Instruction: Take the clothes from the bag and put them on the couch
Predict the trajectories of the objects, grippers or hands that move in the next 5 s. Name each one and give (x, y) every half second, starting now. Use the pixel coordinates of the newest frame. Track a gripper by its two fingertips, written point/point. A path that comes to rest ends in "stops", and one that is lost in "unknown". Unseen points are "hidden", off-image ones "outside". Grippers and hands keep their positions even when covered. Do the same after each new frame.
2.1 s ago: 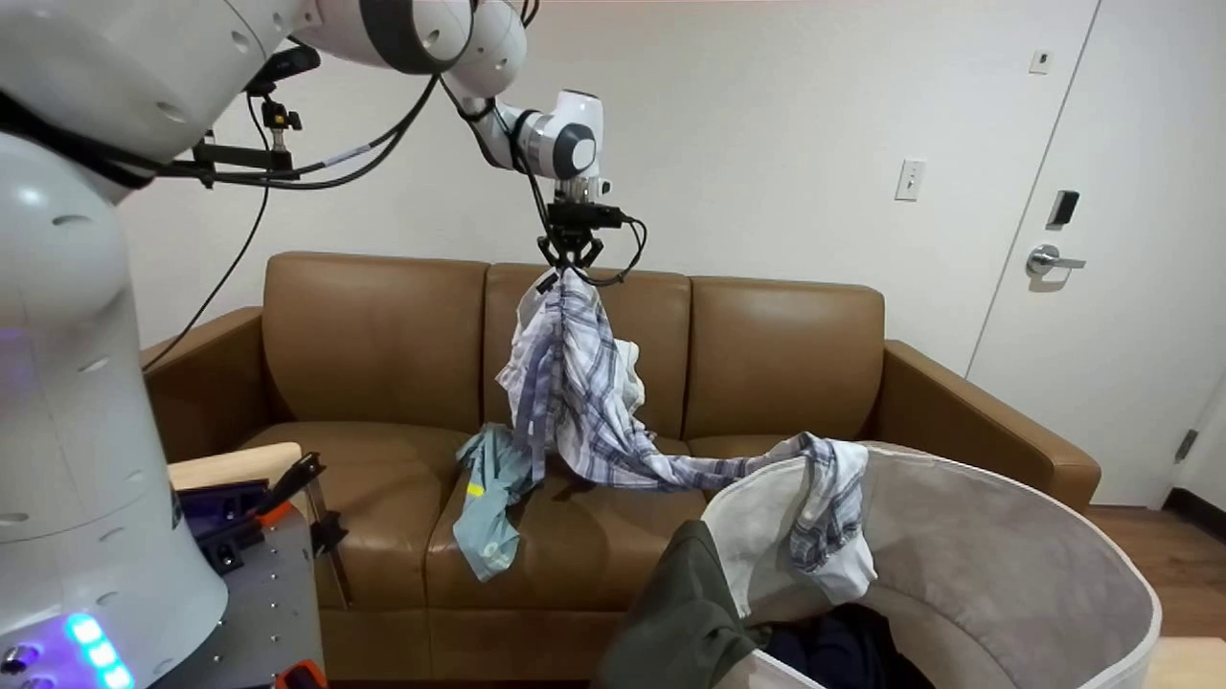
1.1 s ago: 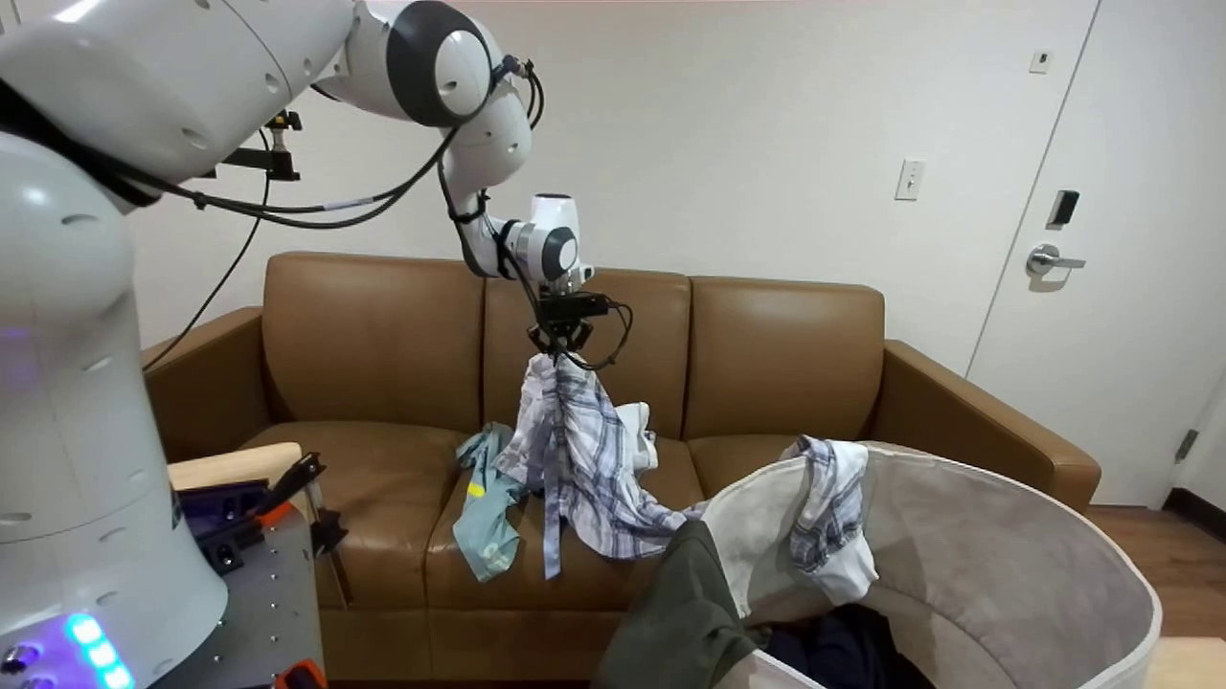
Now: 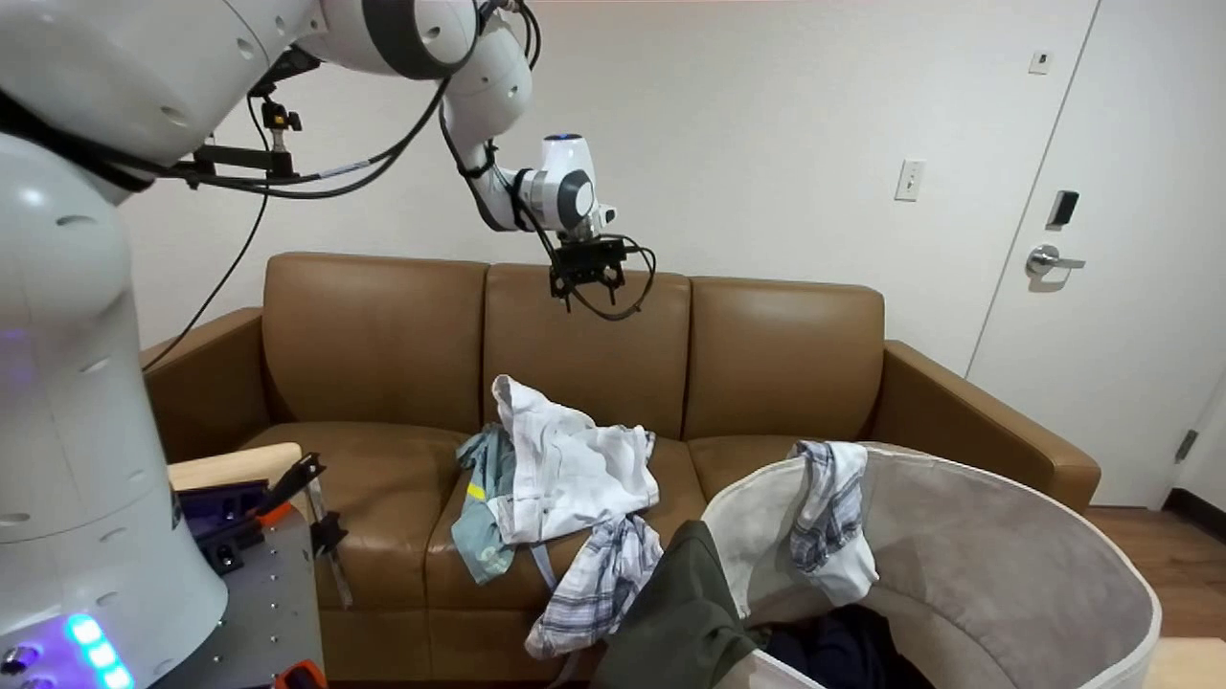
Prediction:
gripper: (611, 303)/(571, 310) (609, 272)/(562, 276) (607, 269)/(558, 275) (636, 298)/(582, 302) (644, 318)/(590, 322) (701, 388)/(645, 399) (729, 395)/(675, 411) (760, 430)/(714, 456) (809, 424)/(775, 463) (804, 431)/(767, 467) (831, 425)/(812, 469)

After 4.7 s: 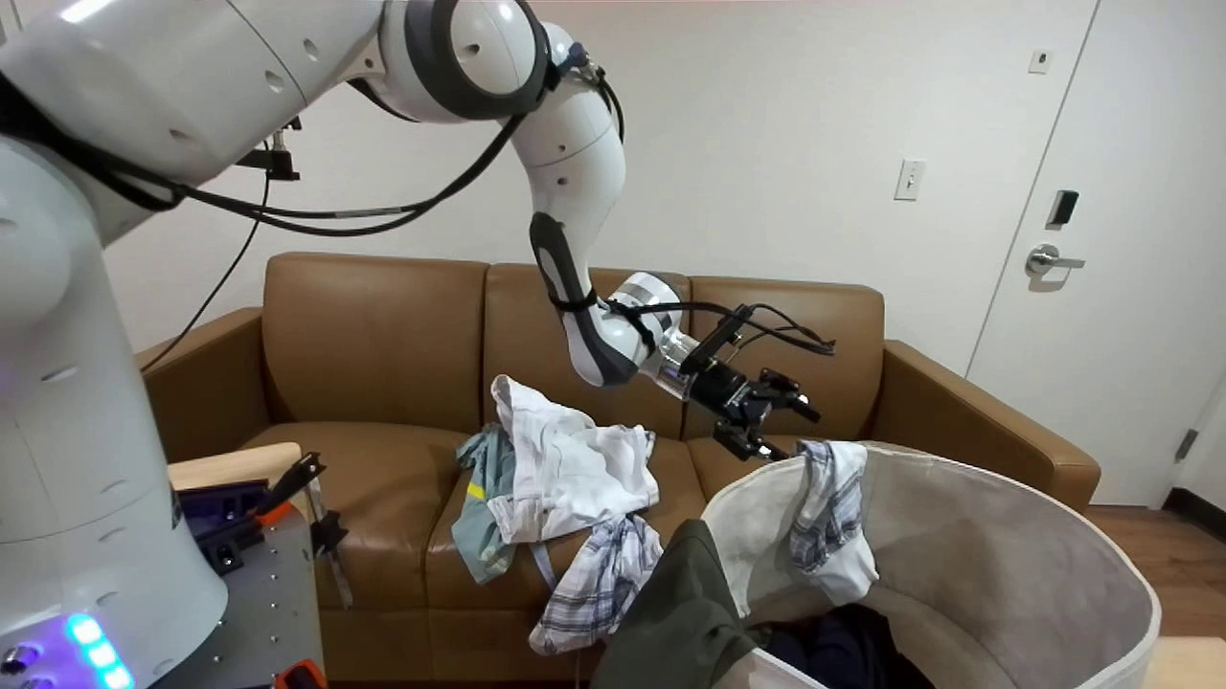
blue plaid shirt: (674, 561) (680, 561) (680, 561) (732, 502) (756, 456) (740, 429) (724, 402) (704, 370) (711, 398) (700, 429) (686, 461)
gripper: (820, 418)/(792, 460) (834, 442)/(821, 477) (831, 456)/(827, 467) (857, 406)/(854, 413) (883, 294)/(880, 300) (830, 314)/(827, 319) (774, 198)/(773, 203) (741, 154)/(741, 159) (753, 277)/(752, 281) (704, 396)/(702, 400) (653, 418)/(649, 422)

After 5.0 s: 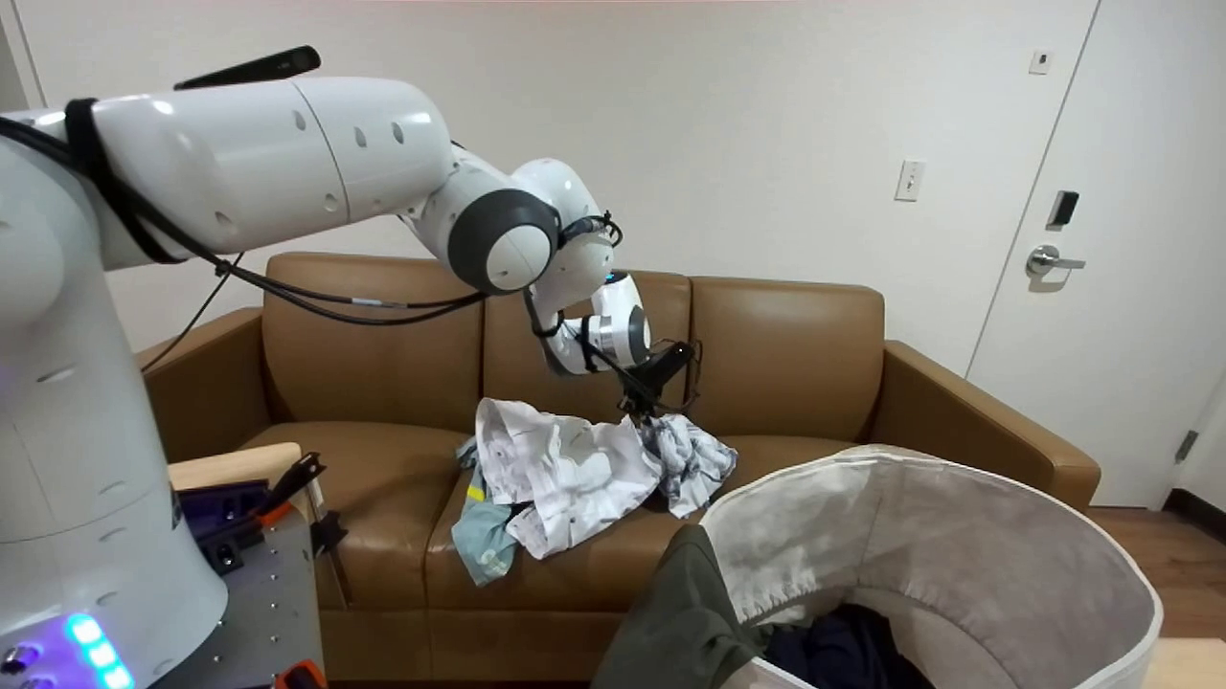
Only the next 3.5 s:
gripper: (653, 418)/(649, 422) (685, 412)/(668, 425) (779, 339)/(753, 368) (819, 321)/(789, 355) (855, 327)/(807, 359) (832, 320)/(773, 350) (840, 320)/(775, 348) (777, 388)/(710, 397)

